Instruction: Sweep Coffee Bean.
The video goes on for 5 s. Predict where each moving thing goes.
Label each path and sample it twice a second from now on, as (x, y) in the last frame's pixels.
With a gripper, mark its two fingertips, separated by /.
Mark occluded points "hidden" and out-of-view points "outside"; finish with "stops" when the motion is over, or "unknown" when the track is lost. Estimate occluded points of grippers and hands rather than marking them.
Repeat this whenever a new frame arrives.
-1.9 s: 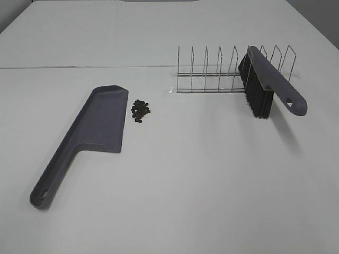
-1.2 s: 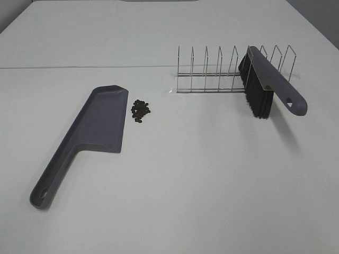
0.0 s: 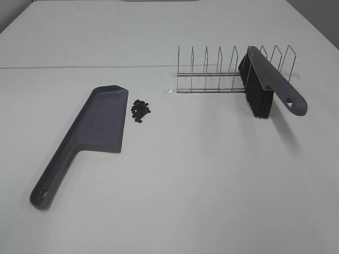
left gripper: outside outside outside outside outside outside (3, 169)/(43, 169) (15, 164)/(54, 164) (30, 160)/(65, 162) (40, 163)/(73, 169) (46, 165)/(76, 170)

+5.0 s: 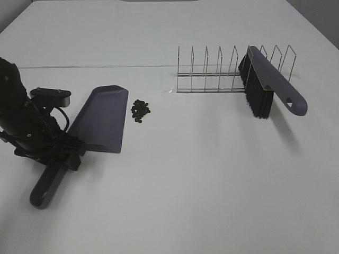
dark gray dustpan: (87, 135) (88, 137) (83, 116) (75, 99) (73, 97) stops
gray hand brush with black bristles: (268, 84) (268, 84) (268, 84) (268, 84) (268, 84) (268, 84) (268, 84) (268, 84) (268, 83) (276, 55) (290, 32)
dark coffee beans: (140, 110) (147, 110) stops
left gripper: (46, 165)/(76, 170) (54, 165)/(70, 169) (52, 147)/(67, 151) (44, 133)/(59, 136) (41, 131)/(56, 135) stops
right gripper: outside outside outside outside outside outside (272, 48)/(299, 48) (256, 69)/(282, 67) (256, 77)/(277, 72) (264, 48)/(284, 42) (277, 25)/(300, 15)

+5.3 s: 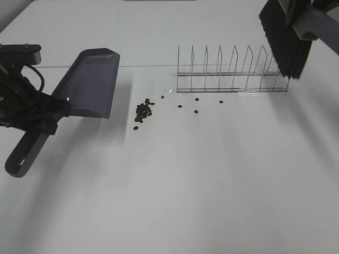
dark gray dustpan: (71, 100) (76, 125) (80, 134) (84, 137) stops
gray hand brush with black bristles: (301, 33) (300, 102) (284, 115) (266, 131) (228, 129) (188, 130) (148, 139) (121, 133) (154, 101) (191, 88) (222, 82)
dark coffee beans: (148, 110) (148, 110) (148, 110) (148, 110) (146, 111) (136, 114) (110, 121) (88, 128) stops
left gripper: (39, 131)/(53, 135) (42, 152)/(57, 156) (48, 162)/(62, 167) (53, 167)/(67, 171) stops
right gripper: (288, 25)/(314, 13) (285, 96)/(307, 86) (268, 109)/(288, 101) (247, 123)/(263, 116) (208, 123)/(223, 115) (167, 125)/(182, 117) (124, 133)/(142, 124) (105, 124)/(126, 116) (134, 94)/(154, 85) (169, 82)/(187, 72) (202, 75)/(221, 64)

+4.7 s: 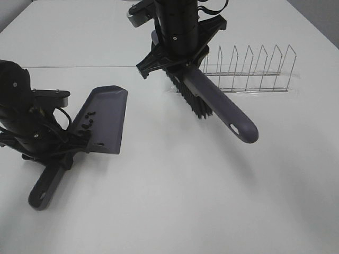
gray hand brush with black bristles: (200, 88) (242, 79) (291, 114) (288, 110) (284, 103) (278, 92) (279, 84) (281, 75) (286, 79) (294, 95) (296, 104)
right gripper: (179, 82)/(196, 71) (222, 73)/(242, 62) (274, 111)/(297, 99) (272, 105)/(293, 96) (267, 98)/(287, 90) (261, 84)/(279, 77) (263, 75)/(283, 67) (266, 66)/(287, 58) (272, 71)/(293, 63) (282, 88)/(302, 80) (284, 97)/(304, 89)

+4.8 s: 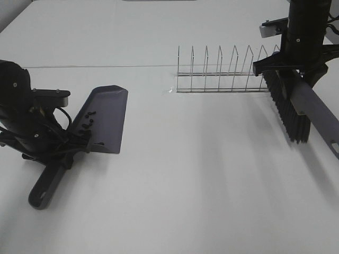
dark gray dustpan: (85, 136) (85, 128) (85, 120) (85, 113) (85, 113) (85, 114) (85, 115) (97, 116) (104, 122) (105, 132) (107, 141)
gray hand brush with black bristles: (299, 105) (292, 103) (285, 101) (278, 99) (276, 92) (274, 91) (272, 88) stops
dark coffee beans: (86, 129) (86, 122) (85, 115) (85, 108) (85, 108) (85, 109) (85, 111) (97, 111) (104, 118) (105, 128) (107, 137)
left gripper: (54, 166)/(69, 169) (54, 159)/(69, 162) (54, 152)/(69, 155) (53, 145)/(69, 149) (53, 145)/(69, 149) (53, 146)/(69, 150) (52, 147)/(68, 151) (64, 149)/(80, 152) (64, 150)/(85, 153) (55, 151)/(83, 154) (46, 152)/(81, 155)
right gripper: (288, 98)/(307, 90) (279, 95)/(299, 87) (271, 92)/(290, 85) (263, 89)/(282, 81) (262, 84)/(280, 78) (260, 86)/(283, 78) (259, 73)/(286, 67) (259, 47)/(289, 45) (276, 52)/(301, 51) (303, 72)/(319, 71) (329, 92)/(337, 91)

